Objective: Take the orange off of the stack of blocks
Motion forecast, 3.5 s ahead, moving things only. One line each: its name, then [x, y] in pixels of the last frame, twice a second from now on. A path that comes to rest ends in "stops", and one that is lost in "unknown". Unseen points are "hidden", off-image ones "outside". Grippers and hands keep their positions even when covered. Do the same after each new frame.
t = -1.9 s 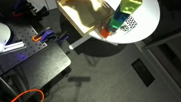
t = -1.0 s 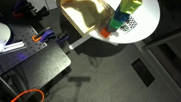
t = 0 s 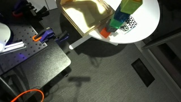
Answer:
orange fruit: hidden hidden hidden hidden hidden [85, 12] [87, 13] [97, 16]

